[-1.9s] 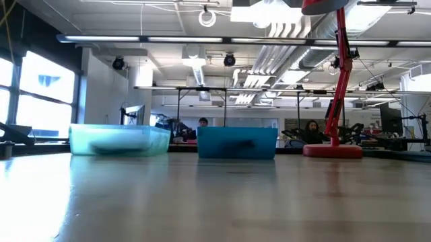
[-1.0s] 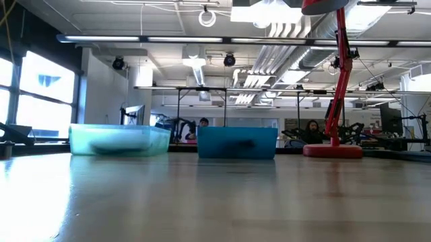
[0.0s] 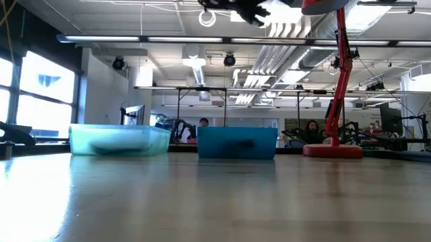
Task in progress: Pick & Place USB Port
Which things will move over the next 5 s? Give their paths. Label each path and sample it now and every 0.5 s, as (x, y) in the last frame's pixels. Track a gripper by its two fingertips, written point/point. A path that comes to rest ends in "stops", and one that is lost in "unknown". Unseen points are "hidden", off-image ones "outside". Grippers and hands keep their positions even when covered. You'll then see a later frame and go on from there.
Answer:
black USB adapter: (242, 8) (241, 67) (239, 125) (238, 149) stops
robot's right gripper: (240, 7)/(240, 8) (236, 64)/(237, 64) (240, 84)/(246, 88) outside outside outside outside outside outside outside outside

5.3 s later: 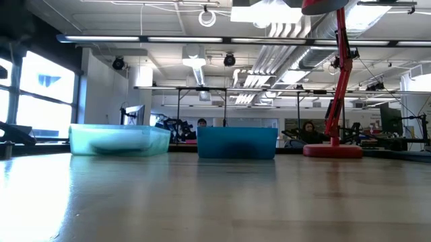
bundled black cable: hidden (101, 15) (110, 60) (118, 105) (125, 141) stops
robot's left gripper: outside (106, 22)/(105, 22) (126, 64)/(126, 64) (125, 119)/(125, 119) (132, 124)/(131, 124) (131, 39)/(125, 30) outside outside outside outside (66, 3)/(66, 3)
robot's right gripper: outside outside outside outside outside outside outside outside outside (308, 18)/(308, 18) (301, 30)/(301, 30)

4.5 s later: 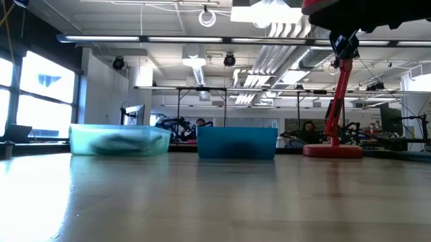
robot's left gripper: outside (66, 3)/(66, 3) (68, 13)/(68, 13) (67, 10)/(67, 10) outside outside outside (104, 53)/(104, 53) (115, 66)/(115, 66) (114, 71)/(114, 71) (113, 89)/(113, 89)
robot's right gripper: (308, 18)/(308, 18) (301, 30)/(301, 30) (278, 64)/(278, 64) (301, 60)/(301, 60) (305, 46)/(305, 46) (299, 35)/(299, 35) (288, 33)/(288, 33) (297, 28)/(297, 28) (306, 25)/(306, 25) (312, 27)/(312, 27) (329, 33)/(329, 33)

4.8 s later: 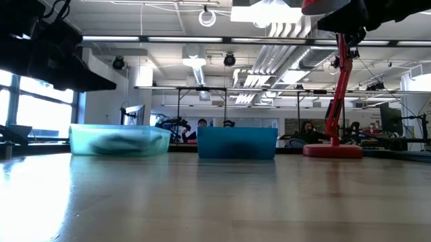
robot's right gripper: (316, 25)/(316, 25) (343, 30)/(343, 30) (344, 41)/(344, 41) (343, 53)/(343, 53) (347, 38)/(347, 38) (346, 38)/(346, 38) (347, 45)/(347, 45) (348, 52)/(348, 52) stops

